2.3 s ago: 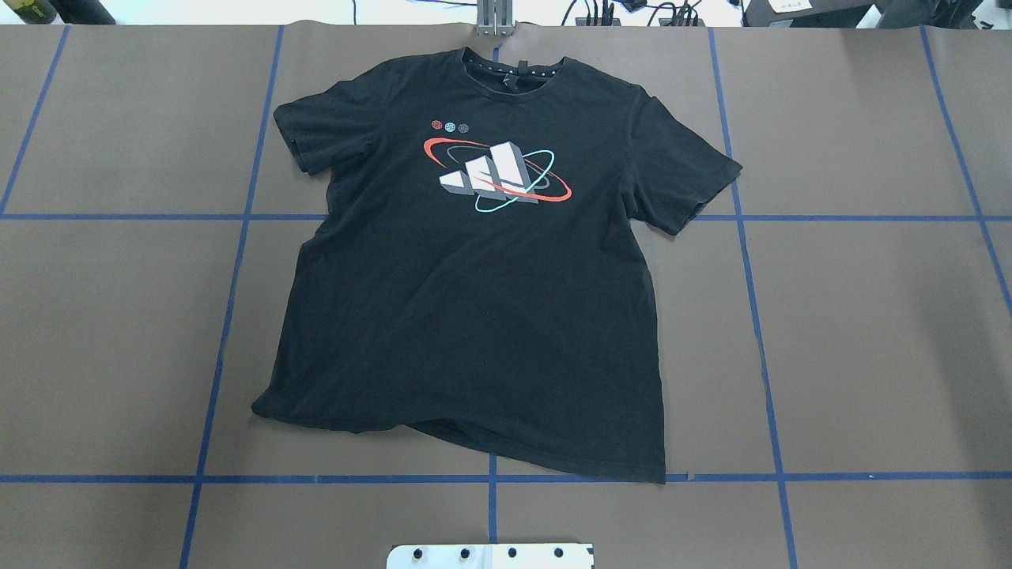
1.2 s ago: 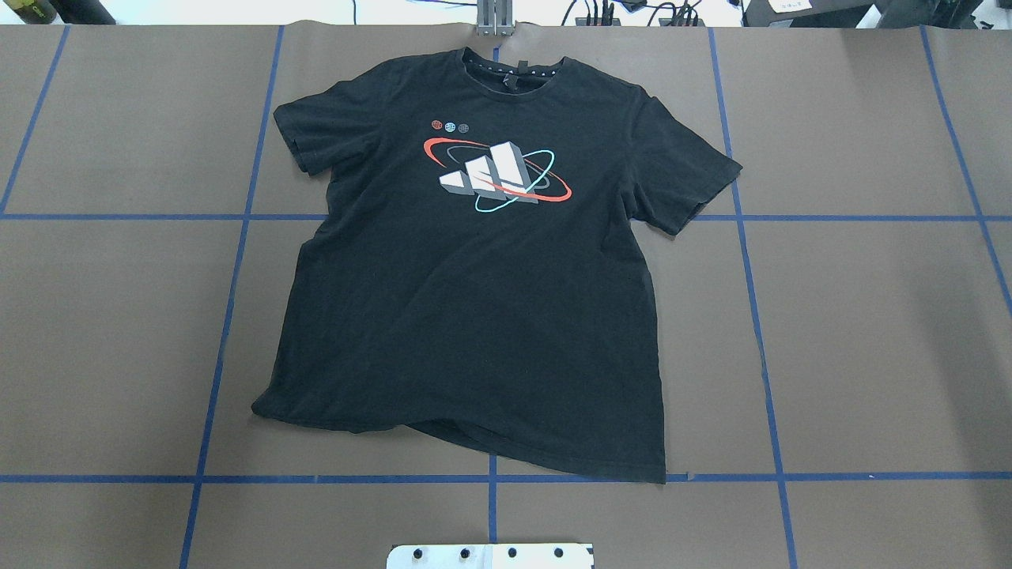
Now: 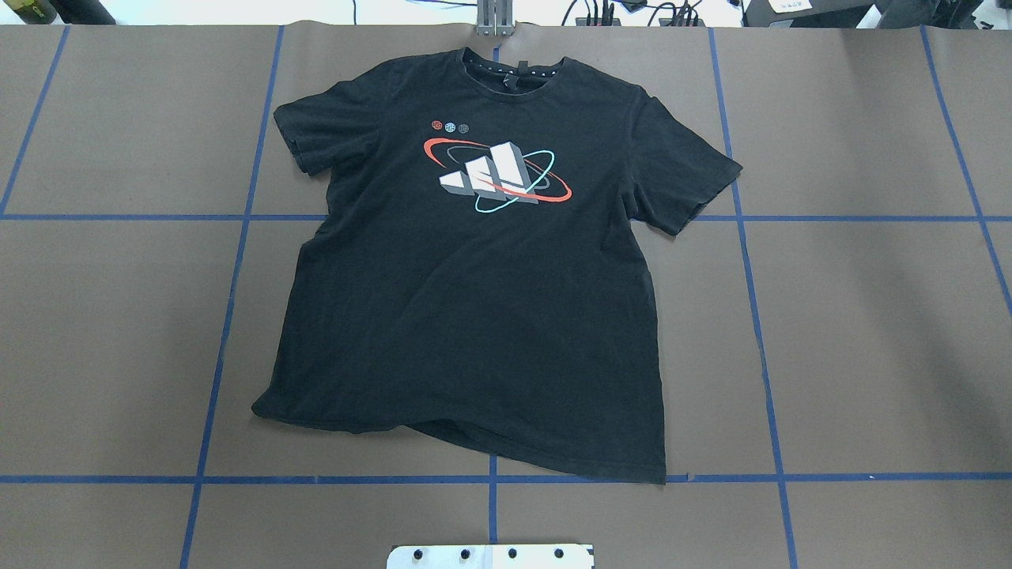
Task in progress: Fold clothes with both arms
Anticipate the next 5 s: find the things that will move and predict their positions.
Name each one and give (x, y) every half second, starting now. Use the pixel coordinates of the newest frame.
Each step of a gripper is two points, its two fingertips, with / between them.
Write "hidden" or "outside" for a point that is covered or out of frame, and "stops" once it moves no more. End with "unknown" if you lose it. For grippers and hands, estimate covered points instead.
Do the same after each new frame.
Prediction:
robot's right gripper: outside (889, 136)/(940, 117) (752, 132)/(801, 122) (711, 142)/(758, 134) (707, 159)/(752, 151) (711, 167)/(748, 160) (715, 168)/(745, 162) (721, 168)/(738, 164) (724, 166)/(733, 165) (712, 154)/(713, 154) (646, 124)/(647, 124)

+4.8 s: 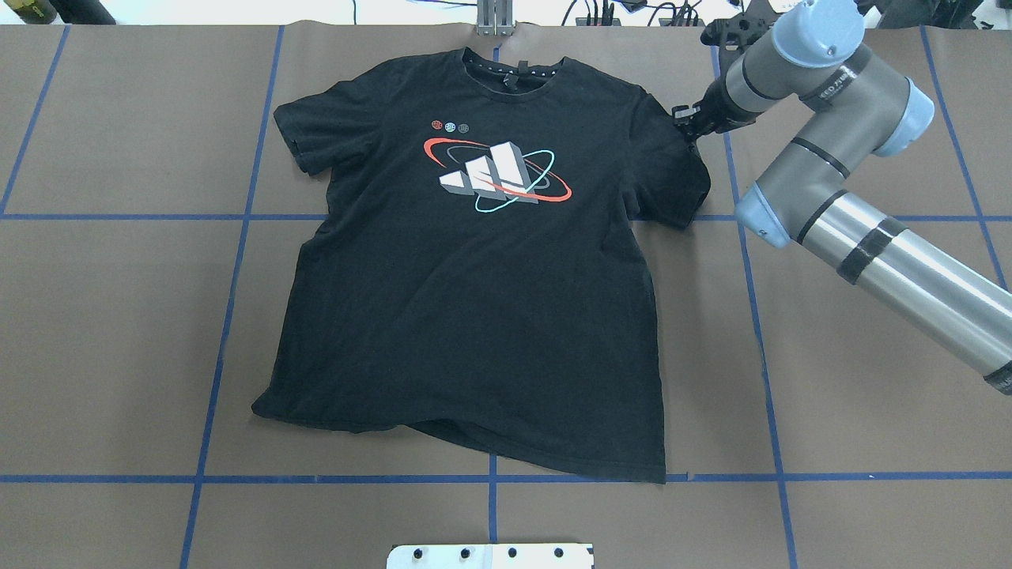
robot's left gripper: outside outside outside outside outside/(13, 85) (61, 75)/(113, 87) (149, 86)/(201, 91) (216, 100)/(266, 97) (246, 103)/(290, 98) (262, 107)/(294, 104) (272, 113)/(299, 110)
robot's right gripper: (684, 136)/(684, 136) (607, 119)/(607, 119) (565, 139)/(565, 139) (549, 158)/(558, 158) (544, 152)/(592, 149) (639, 136)/(696, 126) (735, 149)/(790, 136) (804, 150)/(859, 137) (894, 143)/(949, 131) (906, 144)/(960, 132) (905, 143)/(959, 131)

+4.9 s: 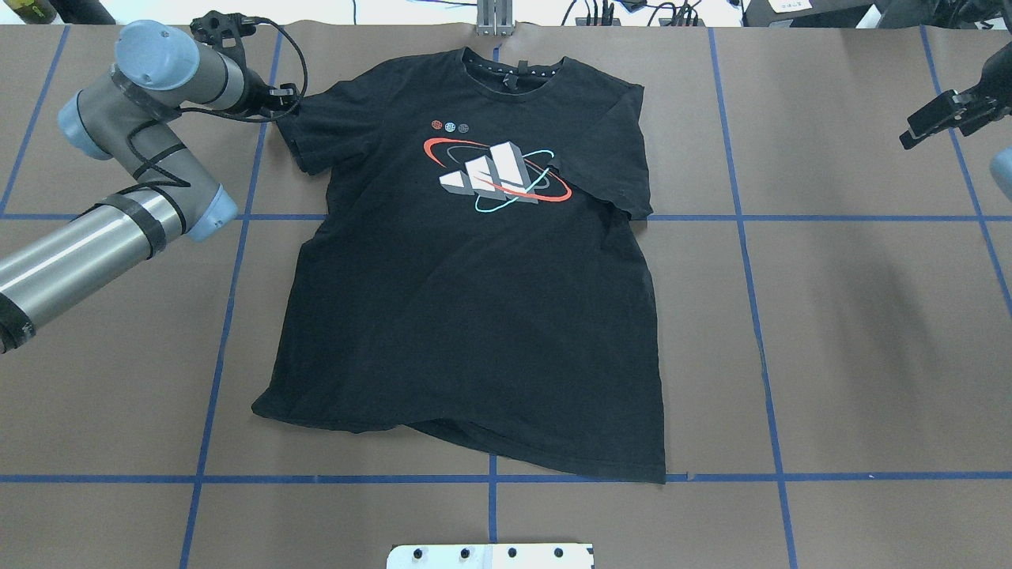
robot's left gripper: (270, 112)/(299, 109) (283, 114)/(292, 113) (288, 111)/(289, 111) (302, 98)/(303, 98) (358, 103)/(359, 103) (418, 113)/(420, 112) (433, 120)/(434, 120) (426, 119)/(450, 112) (340, 151)/(395, 148) (258, 216)/(315, 219) (208, 272)/(261, 278)
robot's right gripper: (905, 144)/(959, 131) (903, 142)/(957, 129) (901, 141)/(956, 129) (900, 140)/(954, 128) (898, 138)/(953, 126) (899, 139)/(953, 127) (898, 140)/(952, 128) (884, 141)/(939, 131) (817, 149)/(876, 149) (757, 246)/(821, 250) (697, 355)/(765, 363)

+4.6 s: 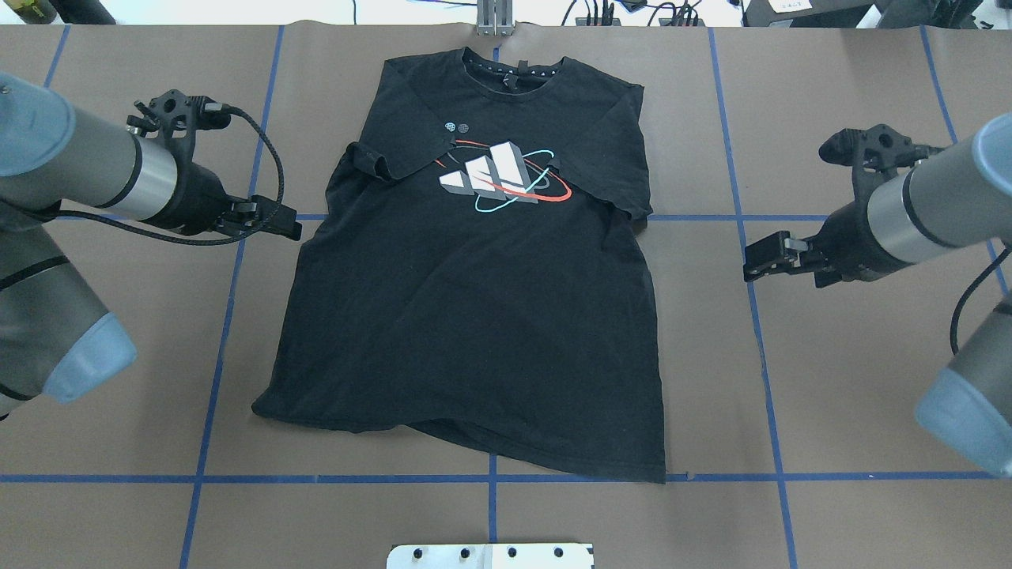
robot's left gripper: (244, 230)/(300, 233) (200, 290)/(252, 299) (222, 347)/(271, 358) (246, 383)/(295, 394) (251, 389)/(295, 399) (264, 399)/(291, 406) (267, 410)/(293, 417) (258, 420)/(280, 426) (268, 424)/(269, 425) stops
robot's right gripper: (746, 274)/(811, 279) (683, 382)/(751, 390) (655, 440)/(723, 447) (651, 443)/(718, 450) (650, 444)/(717, 450) (650, 443)/(717, 450) (650, 442)/(717, 449) (650, 443)/(717, 449) (650, 443)/(717, 449) (651, 442)/(717, 449) (642, 451)/(704, 457)

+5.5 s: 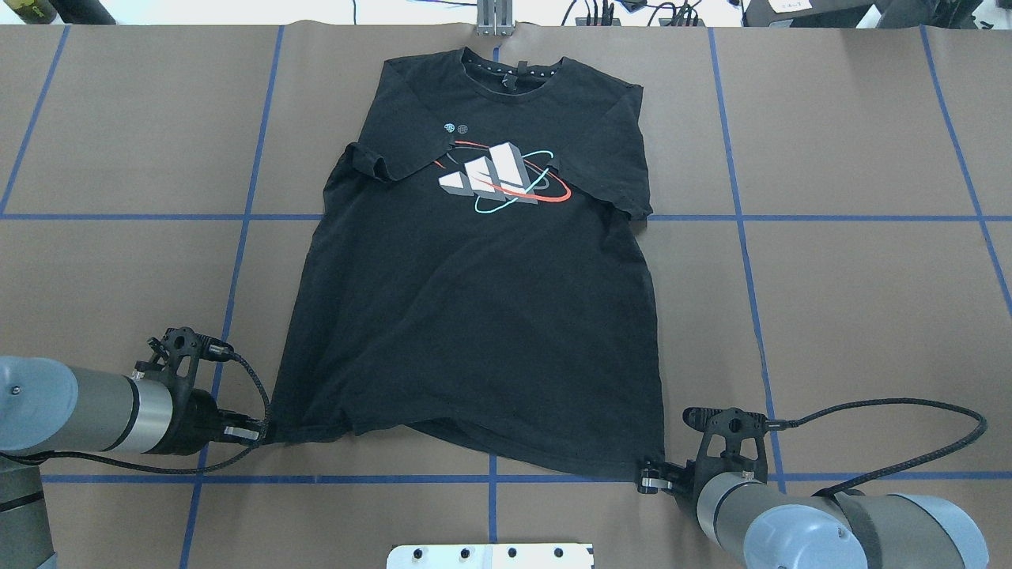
black printed T-shirt: (482, 272) (482, 272) (482, 272) (482, 272) (482, 273) (482, 276) (474, 309) (469, 335) (470, 326) (470, 287) (468, 260)
robot's left gripper: (274, 430)/(275, 430) (274, 430)/(275, 430) (274, 430)/(275, 430) (274, 430)/(275, 430) (274, 430)/(275, 430) (278, 433)/(278, 433) (261, 486)/(262, 487) (226, 531)/(227, 532) (255, 427)/(256, 427) (271, 290)/(272, 290) (257, 207)/(259, 207)
robot's right gripper: (646, 463)/(687, 466) (652, 467)/(673, 469) (648, 473)/(669, 475) (649, 475)/(669, 476) (659, 474)/(659, 474) (656, 465)/(656, 465) (675, 476)/(675, 476) (689, 546)/(689, 546) (681, 444)/(681, 444) (675, 318)/(675, 318) (681, 245)/(682, 245)

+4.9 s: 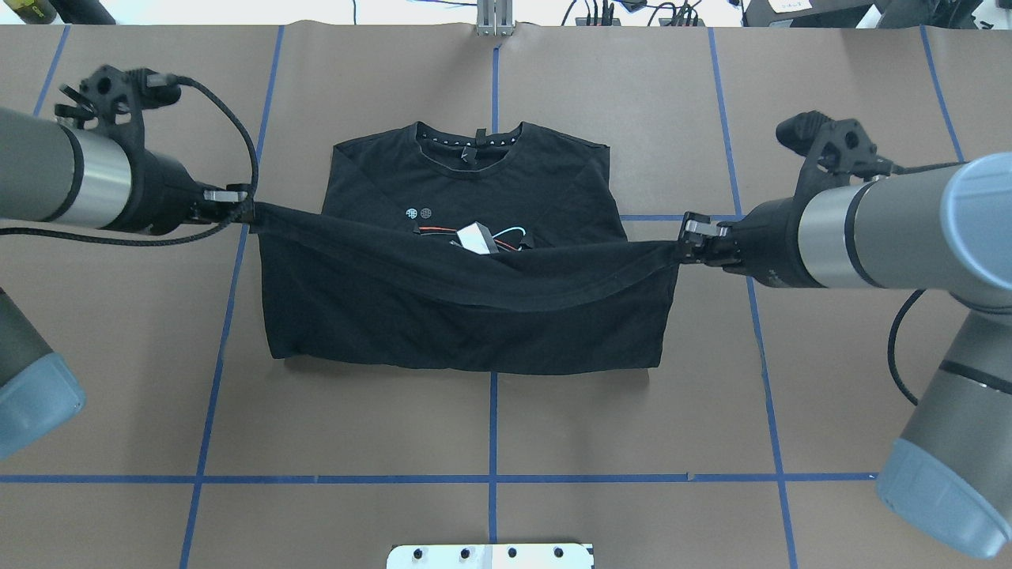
black printed T-shirt: (468, 262) (467, 249) (468, 244) stops
robot's left gripper: (261, 217)/(262, 217) (247, 177)/(249, 177) (277, 154)/(278, 154) (284, 142)/(285, 142) (298, 162)/(299, 162) (303, 172)/(304, 173) (295, 161)/(319, 165) (255, 152)/(308, 158) (209, 193)/(261, 202) (215, 264)/(262, 276) (259, 292)/(304, 303)
robot's right gripper: (678, 254)/(678, 254) (684, 200)/(685, 200) (666, 163)/(666, 163) (659, 139)/(659, 139) (660, 146)/(660, 146) (666, 154)/(666, 154) (662, 153)/(666, 154) (640, 140)/(690, 147) (703, 160)/(764, 161) (720, 182)/(782, 180) (720, 183)/(782, 181)

